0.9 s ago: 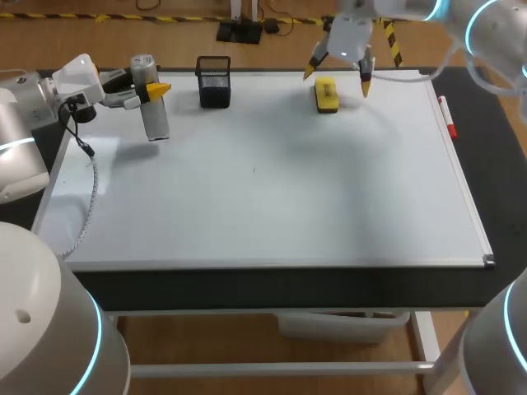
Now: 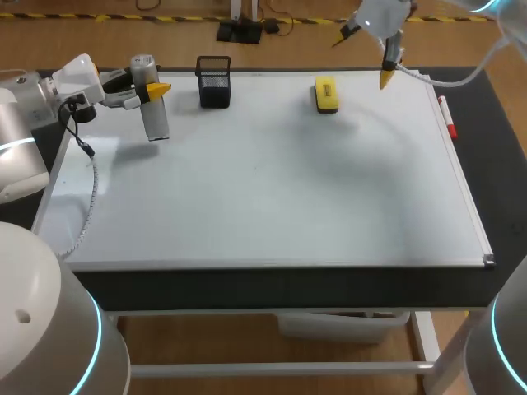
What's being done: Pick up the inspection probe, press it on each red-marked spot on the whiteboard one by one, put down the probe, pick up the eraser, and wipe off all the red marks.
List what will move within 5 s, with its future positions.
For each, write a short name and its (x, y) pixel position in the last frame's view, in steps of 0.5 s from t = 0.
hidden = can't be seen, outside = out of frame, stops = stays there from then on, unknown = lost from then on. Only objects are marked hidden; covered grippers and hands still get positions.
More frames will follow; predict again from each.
silver inspection probe: (150, 98) (150, 98) (150, 98) (155, 79) (159, 60) (167, 39) (187, 23) (204, 22) (209, 27) (210, 34) (210, 41)
robot's left gripper: (157, 76) (157, 76) (157, 76) (157, 76) (160, 58) (176, 14) outside outside (216, 4) (216, 12) (218, 20)
robot's right gripper: (358, 68) (374, 56) (383, 44) (384, 48) stops

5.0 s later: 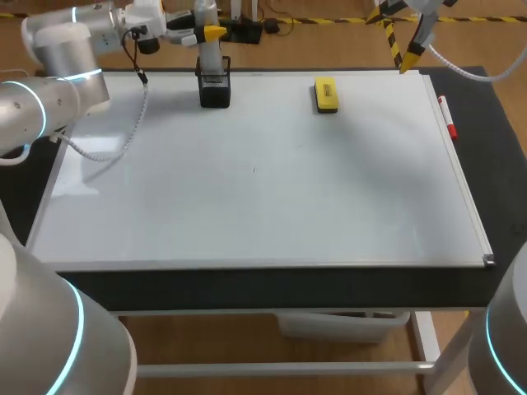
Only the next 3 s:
silver inspection probe: (210, 41) (211, 49) (212, 55) (213, 58) stops
robot's left gripper: (218, 20) (220, 31) (222, 35) (222, 39) (221, 41) (222, 39) (204, 40)

